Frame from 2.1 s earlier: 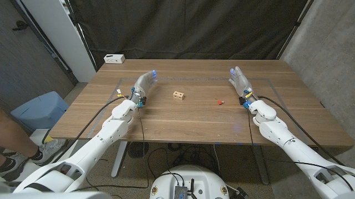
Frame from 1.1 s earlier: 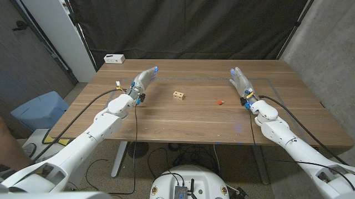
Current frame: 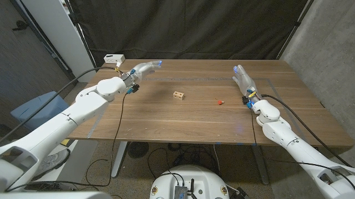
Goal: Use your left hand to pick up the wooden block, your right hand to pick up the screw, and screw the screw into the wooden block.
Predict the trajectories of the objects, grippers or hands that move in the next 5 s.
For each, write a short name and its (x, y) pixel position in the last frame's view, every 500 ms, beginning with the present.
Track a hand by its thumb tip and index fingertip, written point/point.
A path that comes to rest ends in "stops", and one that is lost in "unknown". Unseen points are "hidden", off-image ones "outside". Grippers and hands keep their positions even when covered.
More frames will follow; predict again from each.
left robot hand: (154, 72)/(160, 64) (156, 72)/(162, 65) (159, 72)/(163, 66) (161, 73)/(164, 65) (163, 75)/(166, 64) (164, 78)/(168, 66) (164, 80)/(170, 69) (166, 83)/(173, 72) (169, 86)/(176, 75) (170, 88)/(178, 78) (172, 91)/(180, 81)

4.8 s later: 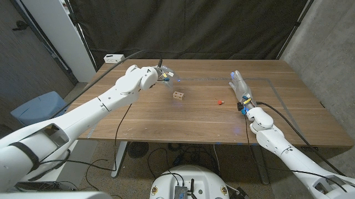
left robot hand: (171, 90)/(179, 80) (173, 93)/(180, 82) (175, 96)/(181, 85) (175, 97)/(183, 87) (175, 98)/(183, 90) (175, 99)/(183, 91) stops
right robot hand: (230, 83)/(232, 74) (229, 83)/(231, 75) (229, 85)/(231, 76) (229, 86)/(232, 77) (230, 86)/(233, 78) (230, 87)/(233, 79) (230, 88)/(233, 80) (230, 88)/(232, 80) (230, 90)/(233, 81) stops

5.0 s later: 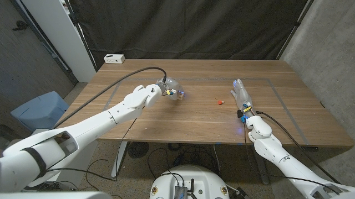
wooden block with holes: (179, 96) (179, 96) (179, 96) (179, 96) (178, 96) (179, 97) (180, 96) (181, 93) (184, 89) (187, 83) (191, 79)
left robot hand: (176, 99)/(183, 93) (176, 99)/(183, 93) (176, 99)/(183, 93) (176, 99)/(183, 93) (177, 100)/(182, 93) (177, 100)/(182, 93) (178, 98)/(181, 91) (179, 95)/(182, 89) (181, 91)/(184, 85) (185, 86)/(187, 81) (188, 81)/(190, 77)
right robot hand: (231, 91)/(235, 82) (232, 91)/(235, 83) (233, 92)/(236, 83) (233, 92)/(236, 83) (233, 92)/(237, 84) (234, 92)/(238, 85) (235, 92)/(238, 84) (237, 90)/(240, 82) (237, 87)/(240, 79) (238, 84)/(238, 76) (236, 82)/(235, 74)

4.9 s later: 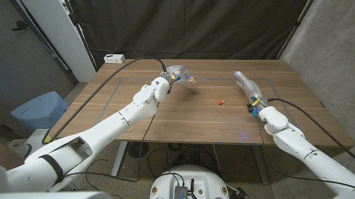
wooden block with holes: (190, 80) (194, 76) (195, 75) (195, 74) (194, 75) stops
right robot hand: (237, 82)/(236, 74) (234, 78)/(231, 72) (228, 77)/(227, 72) (225, 78)/(225, 73) (224, 82)/(224, 75) (224, 85)/(223, 78) (224, 89)/(222, 80) (224, 93)/(221, 83) (224, 96)/(220, 86) (223, 100)/(219, 89) (222, 102)/(217, 92)

